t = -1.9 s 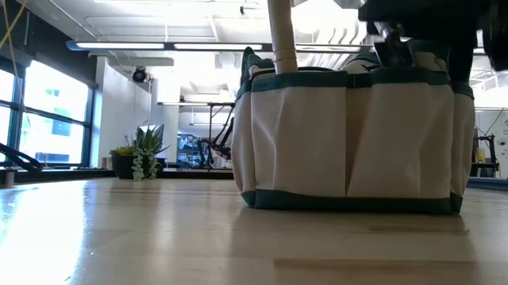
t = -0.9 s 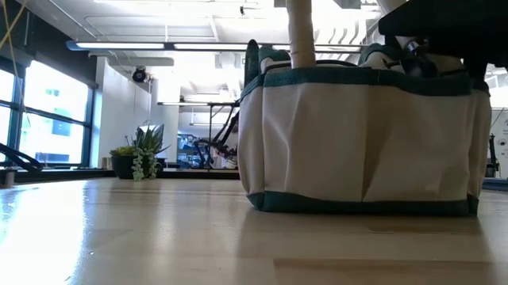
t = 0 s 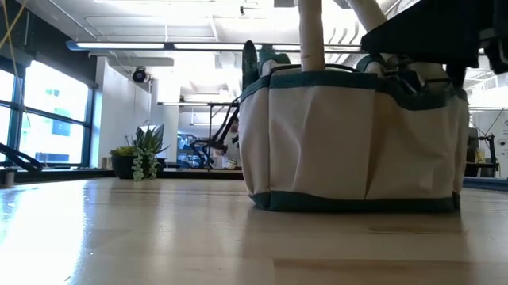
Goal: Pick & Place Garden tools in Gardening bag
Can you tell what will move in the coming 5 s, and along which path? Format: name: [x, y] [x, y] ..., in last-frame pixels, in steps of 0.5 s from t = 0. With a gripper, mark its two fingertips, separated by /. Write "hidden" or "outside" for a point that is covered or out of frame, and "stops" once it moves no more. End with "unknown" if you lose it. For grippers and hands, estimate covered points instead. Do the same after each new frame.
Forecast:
wooden-handled garden trowel: [395, 61] [387, 53] [389, 41] [422, 15] [429, 38] [419, 68] [419, 63] stops
robot's right gripper: [360, 73]/[366, 74] [352, 52]/[358, 54] [346, 63]/[351, 65] [399, 24]/[402, 27] [389, 51]/[392, 55] [383, 84]/[385, 88] [382, 82]/[386, 89] outside/[422, 2] outside outside outside

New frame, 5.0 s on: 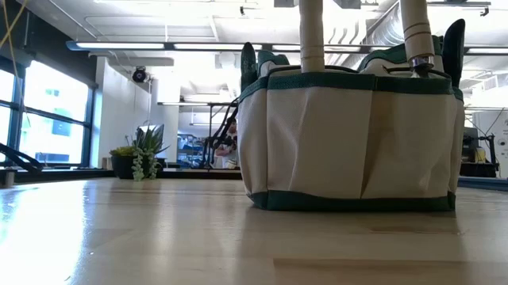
wooden-handled garden trowel: [421, 63] [421, 63] [421, 63] [422, 63] [423, 63] [423, 63] [423, 63] [424, 67] [425, 71] [426, 75] [425, 75]
wooden-handled garden tool: [313, 84] [313, 84] [313, 84] [313, 84] [313, 84] [313, 84] [313, 84] [317, 84] [322, 85] [328, 85] [328, 85]
robot's right gripper: outside outside outside outside outside outside outside [376, 10]/[376, 10] [390, 4]/[390, 4] outside outside

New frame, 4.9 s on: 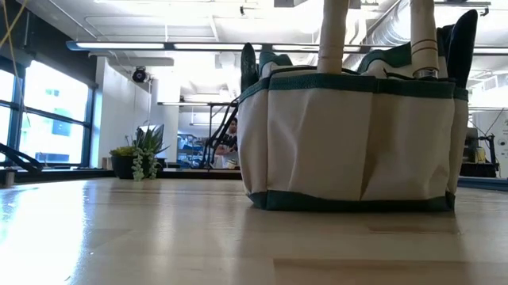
robot's left gripper: outside outside [94, 5]/[79, 2] [151, 40]/[145, 38] [184, 96]/[178, 90] [175, 114]/[165, 108] [172, 107]/[159, 99] [170, 107]/[157, 98] [168, 97]/[153, 87] [133, 55]/[113, 40] [94, 29]/[85, 23]
robot's right gripper: outside outside outside outside [379, 6]/[379, 6] [388, 60]/[388, 60] [389, 89]/[389, 89] [404, 93]/[404, 93] [404, 89]/[404, 89] stops

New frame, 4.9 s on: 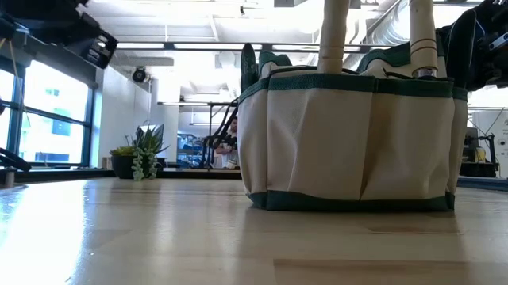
robot's left gripper: [99, 31]/[79, 17] [105, 34]/[105, 34] [125, 62]/[125, 62] [136, 88]/[136, 88] [134, 94]/[134, 94] [134, 102]/[134, 102] [134, 101]/[134, 101] [134, 87]/[134, 87] stops

